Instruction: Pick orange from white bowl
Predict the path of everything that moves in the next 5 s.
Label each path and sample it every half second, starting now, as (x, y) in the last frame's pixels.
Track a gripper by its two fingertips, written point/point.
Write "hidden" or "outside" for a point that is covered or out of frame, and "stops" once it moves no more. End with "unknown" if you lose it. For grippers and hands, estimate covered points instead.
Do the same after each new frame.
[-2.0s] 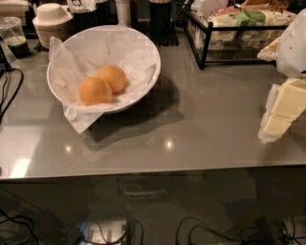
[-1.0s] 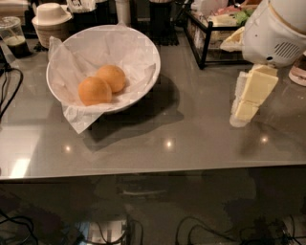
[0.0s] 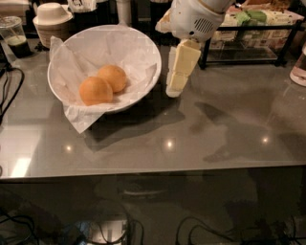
robot gripper: (172, 95)/(156, 28) (143, 90)/(128, 28) (117, 96)/(103, 36) (112, 93)/(96, 34) (99, 85)/(76, 28) (97, 83)/(63, 27) (98, 81)/(62, 26) (103, 80)/(58, 27) (105, 77)/(53, 24) (104, 79)/(53, 27) (107, 89)/(56, 38)

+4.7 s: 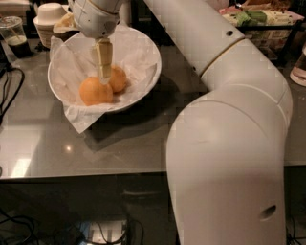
robot gripper: (105, 83)/(54, 30) (108, 91)/(58, 41) (111, 94)/(60, 45) (113, 93)/(62, 46) (114, 103)/(61, 56) (116, 105)/(63, 61) (117, 105)/(64, 63) (120, 101)/(66, 58) (121, 98)/(67, 55) (119, 102)/(67, 60) (114, 102)/(73, 69)

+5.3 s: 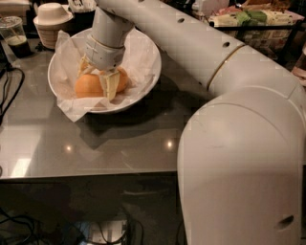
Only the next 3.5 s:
orange: (90, 88) (90, 88) (89, 88) (98, 78) (107, 68) (113, 63) (114, 67) (116, 67)
robot gripper: (110, 100)/(78, 77) (109, 100)/(78, 78) (109, 101)/(77, 78) (115, 94)/(87, 66) (121, 87)/(97, 53) (125, 85)/(104, 45) (123, 92)/(106, 46) (125, 92)/(108, 46)

